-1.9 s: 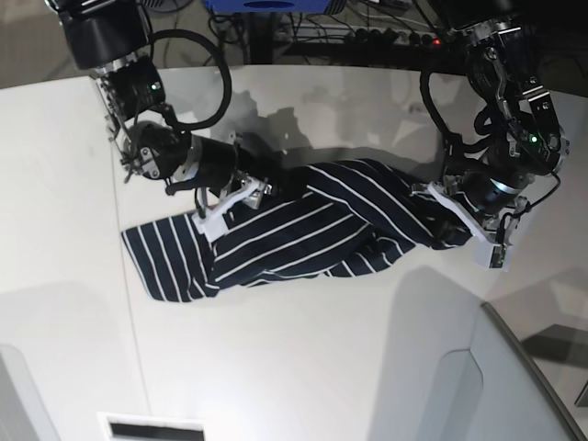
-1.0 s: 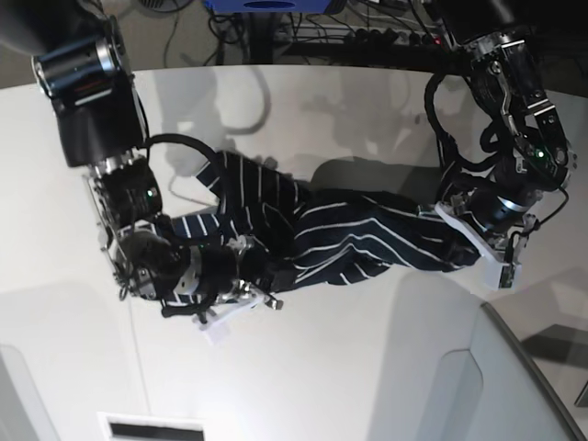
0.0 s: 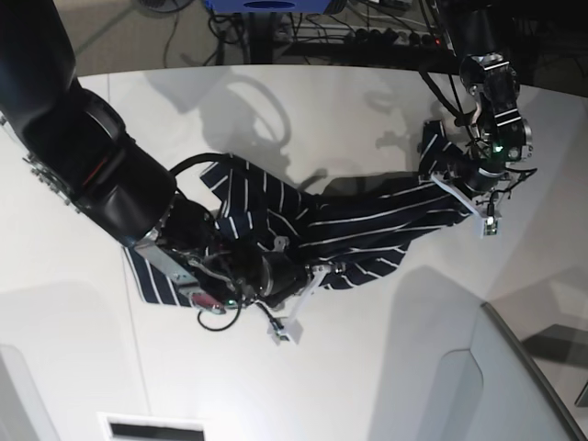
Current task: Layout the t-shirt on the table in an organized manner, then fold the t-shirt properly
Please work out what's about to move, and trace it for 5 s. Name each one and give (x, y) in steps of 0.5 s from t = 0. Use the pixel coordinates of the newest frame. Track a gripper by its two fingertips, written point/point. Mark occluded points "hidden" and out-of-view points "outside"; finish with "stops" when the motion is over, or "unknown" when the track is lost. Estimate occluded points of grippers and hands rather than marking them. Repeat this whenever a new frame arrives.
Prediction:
navy striped t-shirt: (296, 233) (301, 244) (299, 248) (299, 248) (299, 248) (299, 248) (300, 248) (320, 257) (338, 301) (317, 308) (342, 302)
robot's left gripper: (460, 206)/(459, 206) (438, 193)/(436, 193) (433, 183)/(431, 182) (433, 184)/(432, 183) (434, 183)/(432, 183) (435, 183)/(433, 182) (438, 183)/(437, 182) (483, 265)/(482, 265) (511, 352)/(510, 352) outside (438, 395)/(436, 394)
robot's right gripper: (318, 273)/(317, 273) (377, 286)/(376, 286) (366, 266)/(325, 285) (325, 213)/(288, 217) (339, 215)/(301, 217) (370, 237)/(331, 237) (339, 235)/(338, 235) (347, 286)/(345, 286) (344, 393)/(342, 394) outside (211, 320)/(210, 320)

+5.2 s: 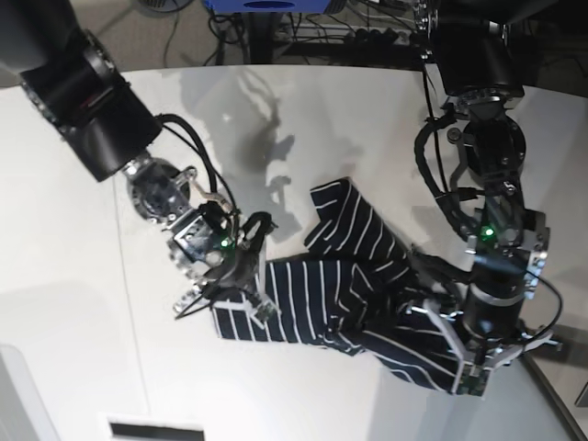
navy striped t-shirt: (352, 300) (345, 294) (340, 289) (339, 289) (340, 286) (340, 281) (334, 276) (322, 264) (321, 263) (320, 263) (333, 276)
robot's left gripper: (473, 376)/(471, 376) (476, 334)/(474, 333) (460, 321)/(458, 321) (457, 306)/(455, 306) (458, 307)/(456, 307) (458, 309)/(457, 308) (455, 309)/(454, 309) (455, 309)/(453, 308) (454, 306)/(452, 306) (454, 308)/(452, 307) (465, 311)/(463, 310)
robot's right gripper: (251, 278)/(239, 288) (303, 237)/(276, 281) (301, 249)/(270, 287) (291, 263)/(268, 293) (280, 274)/(279, 274) (296, 261)/(295, 261) (251, 210)/(251, 210) (298, 190)/(274, 215) (302, 203)/(279, 227) (285, 225)/(284, 225) (232, 288)/(231, 288)

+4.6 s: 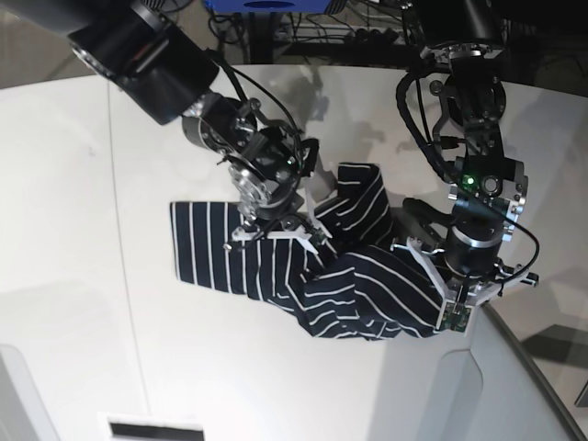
navy striped t-shirt: (320, 263) (338, 281) (336, 298) (307, 357) (288, 387) (322, 390) (357, 393) (355, 398) (359, 400) (378, 407) (357, 418)
robot's left gripper: (455, 309)/(453, 308) (467, 326)/(465, 326) (485, 369)/(483, 369) (504, 425)/(502, 424) outside outside outside outside outside outside outside
robot's right gripper: (284, 224)/(283, 224) (236, 305)/(235, 306) (194, 369)/(194, 370) outside outside outside outside outside outside outside outside

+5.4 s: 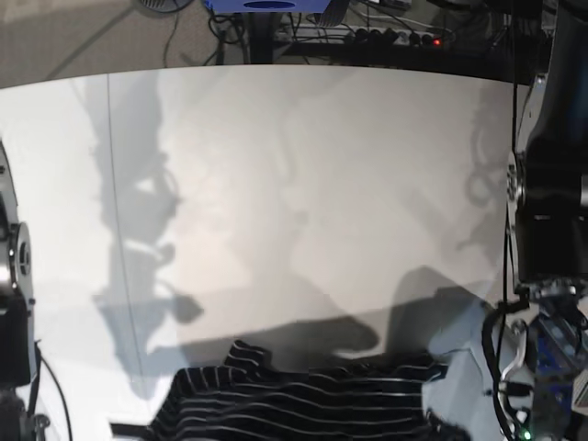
navy striped t-shirt: (303, 418) (294, 413) (262, 346) (254, 286) (236, 260) (210, 243) stops
robot's left gripper: outside outside (428, 304)/(427, 304) (404, 191)/(402, 190) (405, 159)/(388, 140) (421, 154)/(386, 110) (370, 225)/(363, 219) (378, 289)/(378, 288) (373, 303)/(373, 303) (372, 278)/(372, 277) (380, 252)/(380, 252)
robot's right gripper: outside outside (35, 360)/(35, 360) (22, 236)/(21, 236) (37, 217)/outside (28, 208)/outside (26, 226)/outside (111, 193)/(110, 193) (172, 151)/(171, 152) (167, 149)/(167, 150) (136, 156)/(136, 156)

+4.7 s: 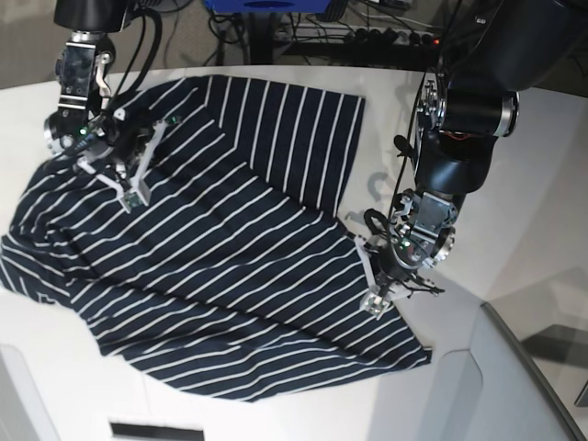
navy striped t-shirt: (210, 244) (216, 243) (219, 233) (216, 230) (214, 226) (218, 221) (219, 215) (215, 215) (218, 216) stops
robot's left gripper: (372, 271)/(372, 271) (395, 212)/(395, 212) (391, 150)/(390, 150) (382, 262)/(382, 261) (378, 247)/(378, 247) (425, 194)/(425, 194) (439, 244)/(438, 244) (384, 266)/(384, 266) (421, 261)/(421, 261) (431, 302)/(431, 302) (470, 177)/(443, 177)
robot's right gripper: (155, 153)/(155, 153) (119, 175)/(118, 176) (74, 212)/(74, 212) (54, 180)/(53, 180) (64, 166)/(64, 166) (59, 195)/(59, 195) (46, 191)/(45, 191) (76, 173)/(75, 173) (62, 187)/(62, 187) (19, 232)/(15, 233) (24, 183)/outside

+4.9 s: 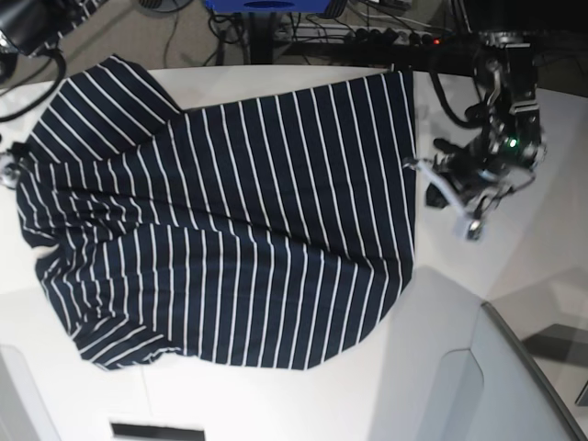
navy striped t-shirt: (220, 216) (220, 216) (220, 216) (220, 216) (220, 216) (217, 222) (209, 232) stops
robot's left gripper: (433, 204)/(432, 204) (458, 133)/(426, 133) (443, 117)/(411, 119) (433, 99)/(401, 100) (425, 88)/(396, 92) (423, 136)/(421, 137) (339, 212)/(337, 212) (358, 240)/(347, 239) (405, 249)/(377, 255) (368, 217)/(344, 227) (336, 243)/(320, 254)
robot's right gripper: (22, 196)/outside (28, 169)/outside (50, 171)/(22, 153) (51, 162)/(51, 162) (57, 165)/(56, 165) (56, 164)/(55, 164) (56, 164)/(55, 164) (50, 161)/(49, 160) (67, 168)/(66, 168) stops

